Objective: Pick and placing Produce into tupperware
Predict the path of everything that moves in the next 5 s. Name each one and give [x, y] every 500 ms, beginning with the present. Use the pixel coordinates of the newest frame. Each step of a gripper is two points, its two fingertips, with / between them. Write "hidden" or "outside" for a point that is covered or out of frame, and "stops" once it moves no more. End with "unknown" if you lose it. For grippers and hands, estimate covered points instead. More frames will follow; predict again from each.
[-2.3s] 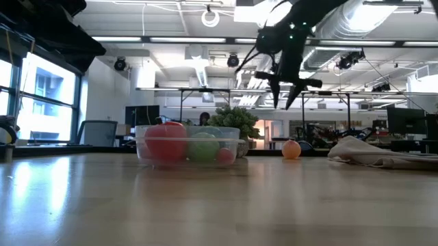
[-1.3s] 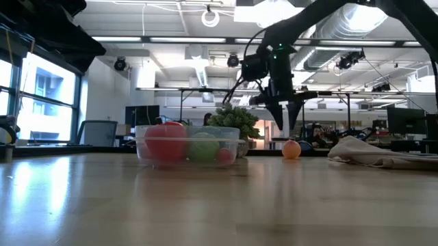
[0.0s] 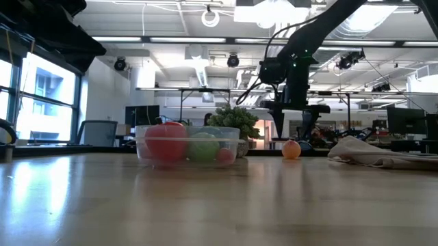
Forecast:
orange fruit: [292, 150] [292, 150] [292, 150] [292, 150] [292, 150] [292, 150] [292, 150] [286, 129] [280, 108] [253, 77] [225, 79]
robot's right gripper: [279, 137]/[301, 138] [279, 143]/[303, 146] [277, 152]/[300, 155] [279, 152]/[302, 154] [280, 152]/[301, 154] [282, 152]/[299, 153] [281, 152]/[298, 153] [280, 148]/[296, 149] [274, 115]/[289, 117] [244, 75]/[256, 83] [215, 76]/[225, 85]

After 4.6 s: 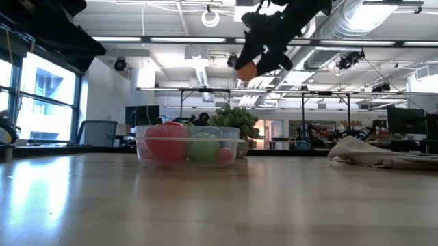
orange fruit: [246, 70] [223, 85] [213, 111] [211, 117] [217, 124] [222, 130] stops
robot's right gripper: [237, 69]/[248, 77] [211, 86]/[221, 93] [203, 111]/[214, 115] [200, 119]/[211, 121] [202, 120]/[216, 121] [202, 116]/[217, 117] [242, 40]/[254, 41] [315, 45]/[317, 46] [304, 73]/[305, 73] outside outside

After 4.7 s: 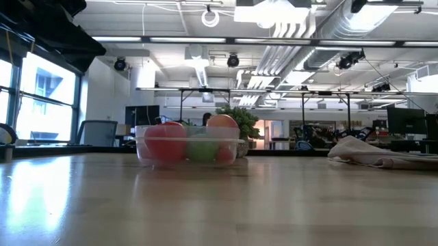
robot's left gripper: [100, 45]/[97, 41] [100, 45]/[97, 42] [100, 45]/[97, 41] [100, 44]/[97, 41] [100, 45]/[97, 41] [100, 45]/[97, 42] [109, 15]/[107, 11] outside outside [84, 9]/[79, 5] [97, 52]/[94, 50]
robot's right gripper: outside outside [344, 2]/[344, 2] [338, 28]/[338, 28] [334, 64]/[334, 64] [333, 76]/[333, 76] [333, 76]/[333, 76] [333, 76]/[333, 76] [333, 77]/[333, 77] stops

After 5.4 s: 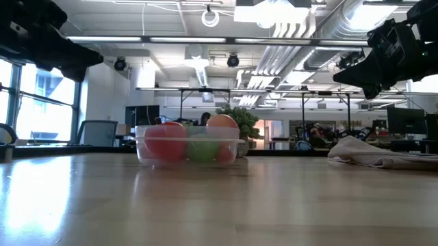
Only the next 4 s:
robot's left gripper: [97, 52]/[94, 50] [97, 52]/[95, 50] [94, 50]/[90, 48] outside outside [14, 10]/[1, 6] stops

